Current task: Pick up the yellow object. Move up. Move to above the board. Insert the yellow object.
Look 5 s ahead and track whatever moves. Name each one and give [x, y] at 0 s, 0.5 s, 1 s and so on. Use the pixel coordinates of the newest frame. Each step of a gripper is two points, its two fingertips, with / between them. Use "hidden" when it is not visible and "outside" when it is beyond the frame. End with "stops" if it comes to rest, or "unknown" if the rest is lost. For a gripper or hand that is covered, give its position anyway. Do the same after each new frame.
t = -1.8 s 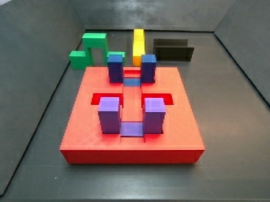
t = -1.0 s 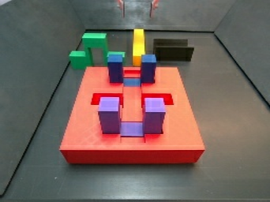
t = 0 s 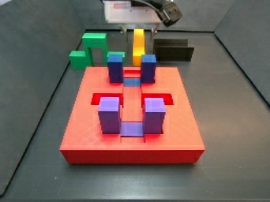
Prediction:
yellow bar: [139, 47] [139, 47] [139, 47] [138, 47] [135, 47] [134, 46] [133, 48] hidden hidden hidden hidden
gripper: [151, 41]/[127, 41] [149, 46]/[126, 46] [148, 47]/[125, 47] [147, 48]/[125, 48] [140, 48]/[130, 48] [139, 48]/[129, 48] [139, 49]/[129, 49] [139, 35]/[128, 35] outside outside outside

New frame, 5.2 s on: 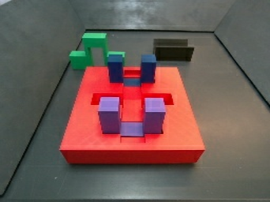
yellow bar: hidden hidden hidden hidden [140, 56] [135, 63] [131, 71] [131, 76] [132, 78] [135, 79] [136, 82]
gripper: outside outside outside [162, 38]/[141, 37] [150, 53]/[130, 53] [141, 62]/[121, 62] [138, 68]/[119, 68] [140, 71]/[120, 71] [140, 71]/[120, 71] [144, 73]/[125, 73] [143, 75]/[124, 75]

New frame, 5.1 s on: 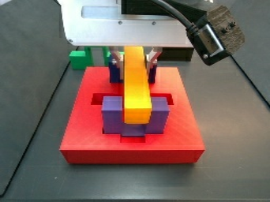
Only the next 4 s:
yellow bar: [136, 82] [135, 86] [134, 89] [132, 93] [132, 99] [132, 103] stops
gripper: [144, 76]/[124, 76] [143, 79]/[124, 80] [143, 82]/[124, 82] [141, 91]/[123, 90] [141, 94]/[123, 93] [141, 101]/[123, 100] [141, 97]/[124, 96] stops

